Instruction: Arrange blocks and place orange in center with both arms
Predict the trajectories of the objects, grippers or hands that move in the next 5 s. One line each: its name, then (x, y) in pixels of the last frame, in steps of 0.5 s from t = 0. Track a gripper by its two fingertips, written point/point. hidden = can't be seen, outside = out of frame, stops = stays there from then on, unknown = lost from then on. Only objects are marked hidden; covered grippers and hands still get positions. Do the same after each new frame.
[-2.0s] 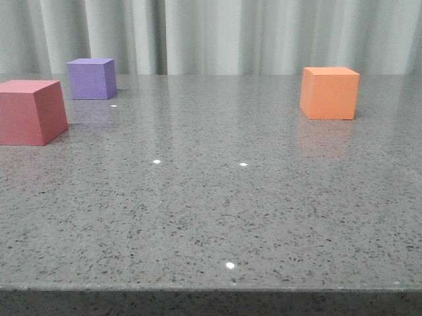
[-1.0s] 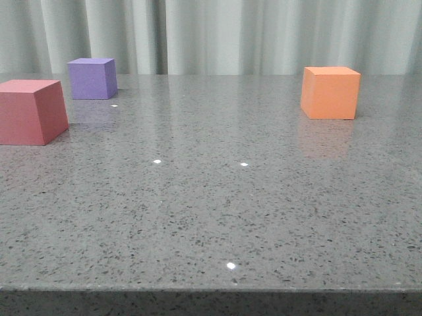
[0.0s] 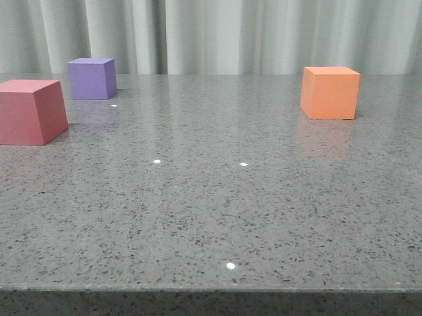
orange block: (330, 92) (330, 92) (330, 92) (330, 92) (307, 67) (283, 40) (194, 69) (185, 84) (183, 92) stops
right gripper: outside outside (329, 29)/(398, 36) (307, 68)/(366, 68) (283, 54)/(338, 51) (257, 36)/(308, 30) (171, 65)/(217, 66) (162, 80)/(208, 82) (155, 90)/(214, 91) outside outside

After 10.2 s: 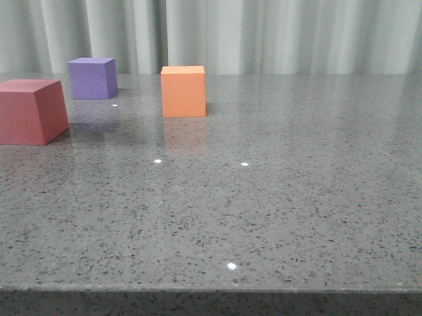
orange block: (183, 92) (183, 92) (183, 92) (183, 92) (134, 50) (85, 8) (67, 32) (60, 68) (67, 90) stops
left gripper: outside (155, 26)/(223, 15) (155, 58)/(219, 52) (156, 90)/(216, 89) outside outside outside (32, 62)/(80, 65) (38, 81)/(87, 84) (32, 72)/(91, 70) outside

